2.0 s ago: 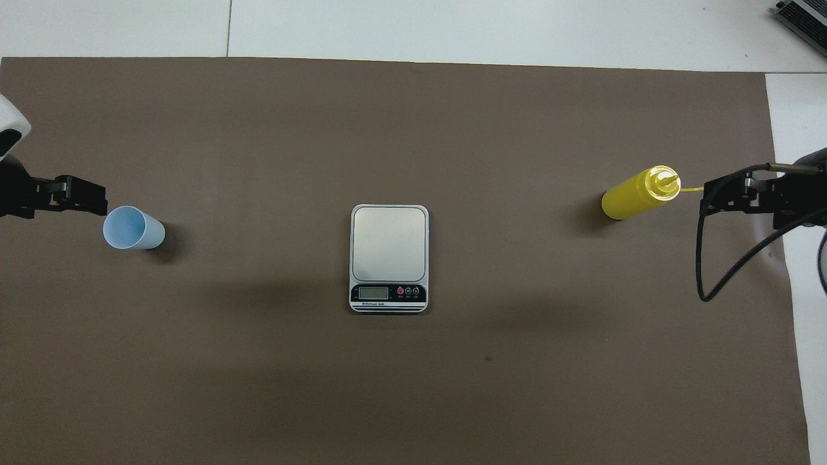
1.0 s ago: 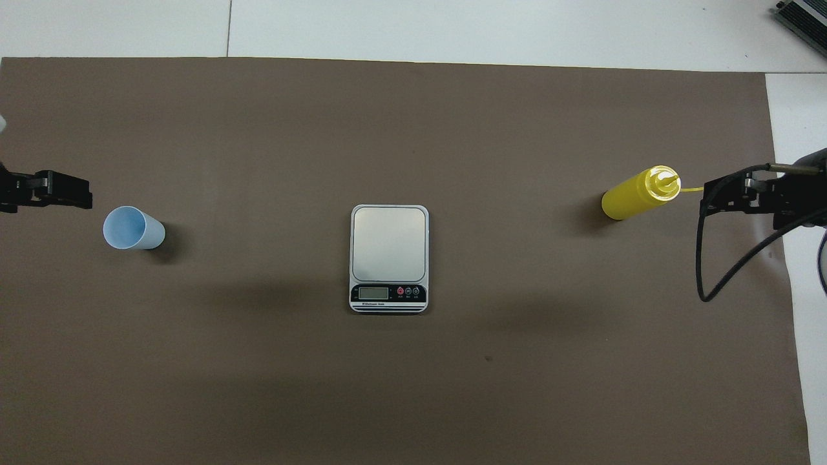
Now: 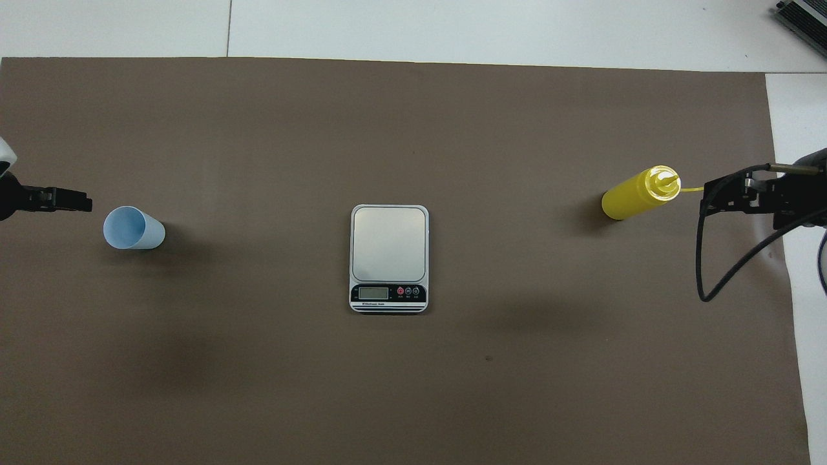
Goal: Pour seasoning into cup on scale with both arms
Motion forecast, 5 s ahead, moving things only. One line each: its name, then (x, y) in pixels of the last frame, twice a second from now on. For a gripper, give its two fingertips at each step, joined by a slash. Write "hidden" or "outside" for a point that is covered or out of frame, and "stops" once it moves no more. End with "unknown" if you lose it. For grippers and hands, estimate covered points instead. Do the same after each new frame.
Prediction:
light blue cup: (133, 229) (133, 229) (133, 229) (133, 229) (133, 229) (133, 225) (141, 205) (199, 183) (225, 181) (316, 198) (385, 223)
robot's left gripper: (78, 201)/(24, 202) (102, 219)/(52, 217) (112, 226)/(64, 222) (118, 225)/(73, 222) (127, 224)/(96, 221) (114, 221)/(112, 221) (121, 203)/(119, 203) (181, 181)/(179, 181) (264, 187)/(262, 187) (335, 209)/(332, 209) (370, 230)/(367, 231)

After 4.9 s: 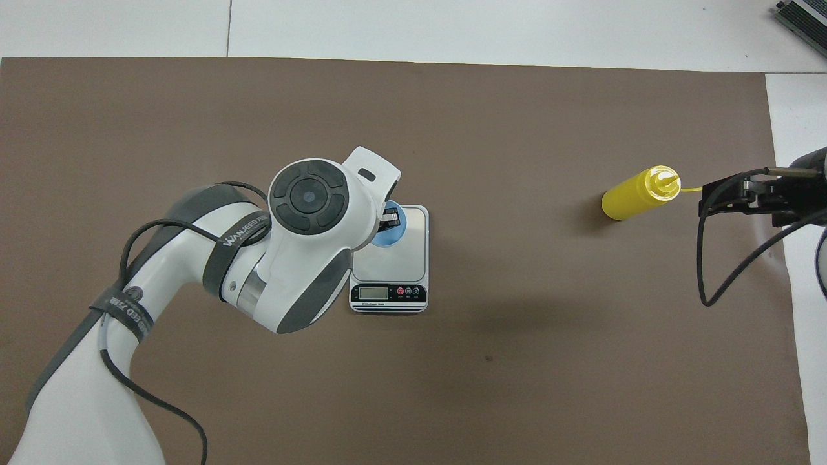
robot's left gripper: (363, 225)/(361, 225) (375, 235)/(373, 235) (371, 222)/(369, 223) (369, 219)/(367, 220) (367, 218)/(365, 218) (372, 214)/(351, 220) (375, 201)/(349, 209) (357, 190)/(330, 198) (277, 171)/(246, 177) (190, 163)/(156, 165) (117, 160)/(79, 159)
robot's right gripper: (776, 218)/(706, 208) (771, 215)/(701, 210) (759, 215)/(690, 211) (759, 217)/(689, 213) (758, 218)/(689, 215) (758, 218)/(689, 215) (758, 218)/(689, 215) (757, 220)/(688, 216) (757, 221)/(688, 217) (757, 214)/(690, 216) (758, 208)/(704, 224)

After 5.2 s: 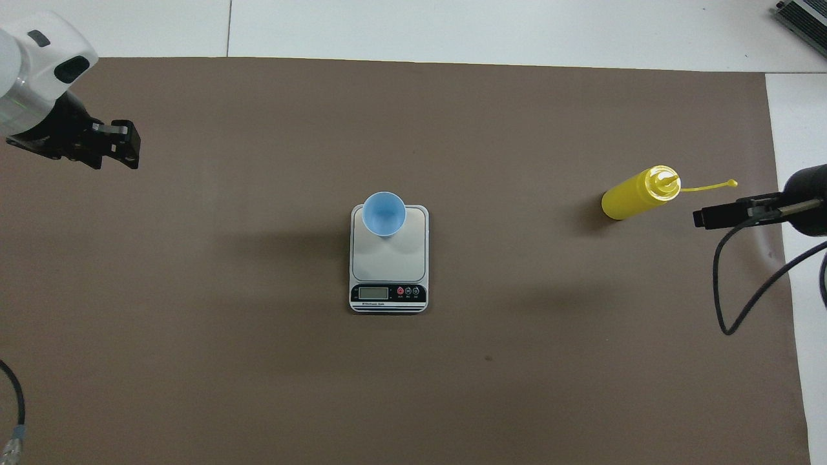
yellow squeeze bottle: (640, 192) (640, 192) (640, 192) (640, 192) (640, 192) (640, 192) (640, 192) (640, 188) (633, 175) (620, 161) (589, 164)
robot's left gripper: (118, 168)/(76, 167) (118, 201)/(74, 201) (120, 213)/(67, 213) (126, 204)/(58, 205) (131, 202)/(65, 206) (128, 201)/(61, 204) (120, 203)/(51, 206) (119, 205)/(50, 209) (117, 206)/(47, 209) (89, 206)/(16, 210) (91, 206)/(18, 211)
robot's right gripper: (756, 205)/(708, 228) (738, 206)/(704, 237) (712, 200)/(687, 232) (695, 192)/(670, 224) (675, 178)/(650, 211) (652, 173)/(629, 205) (644, 174)/(622, 206) (638, 169)/(623, 190) (633, 154)/(619, 173) (599, 144)/(584, 165) (560, 153)/(545, 175)

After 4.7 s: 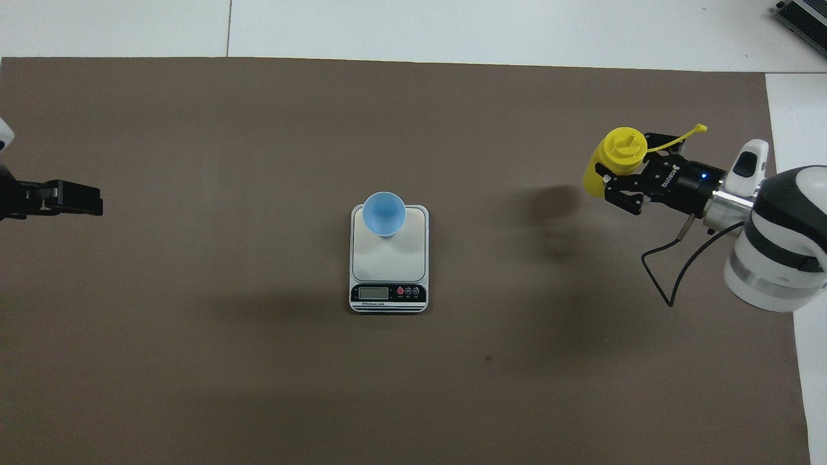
yellow squeeze bottle: (615, 161) (568, 166) (515, 181) (492, 197) (483, 203) (466, 207) (462, 202) (467, 197) stops
robot's left gripper: (83, 205)/(10, 211) (94, 207)/(21, 211) (103, 208)/(30, 211) (82, 208)/(9, 214) stops
robot's right gripper: (578, 148)/(563, 169) (537, 159)/(523, 183) (506, 168)/(495, 195) (487, 179)/(481, 204) (476, 186)/(473, 210) (458, 192)/(456, 216) (451, 180)/(452, 204) stops

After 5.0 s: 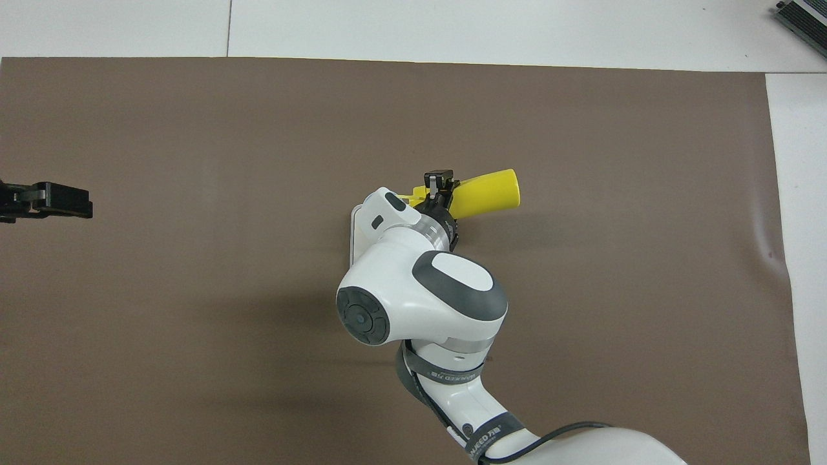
yellow squeeze bottle: (467, 195) (464, 195) (483, 187) (512, 174) (553, 167) (582, 171) (597, 185) (612, 202) (621, 207) (628, 203) (628, 203)
robot's right gripper: (454, 179)/(457, 202) (459, 173)/(455, 197) (487, 164)/(481, 189) (520, 151)/(511, 176) (558, 154)/(547, 178) (584, 162)/(573, 183) (589, 171)/(577, 192) (607, 190)/(595, 211) (625, 181)/(601, 220) (653, 186)/(628, 228) (668, 208)/(648, 250)

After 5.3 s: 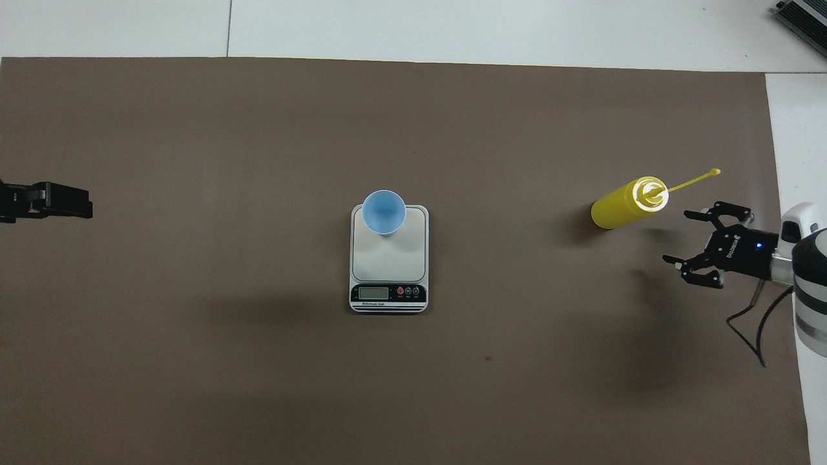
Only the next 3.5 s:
robot's right gripper: (685, 214)/(665, 255) (721, 210)/(695, 250) (747, 214)/(705, 241) (741, 210)/(686, 214) (747, 203)/(681, 196) (774, 204)/(703, 193) (773, 222)/(703, 209) (770, 226)/(700, 213)

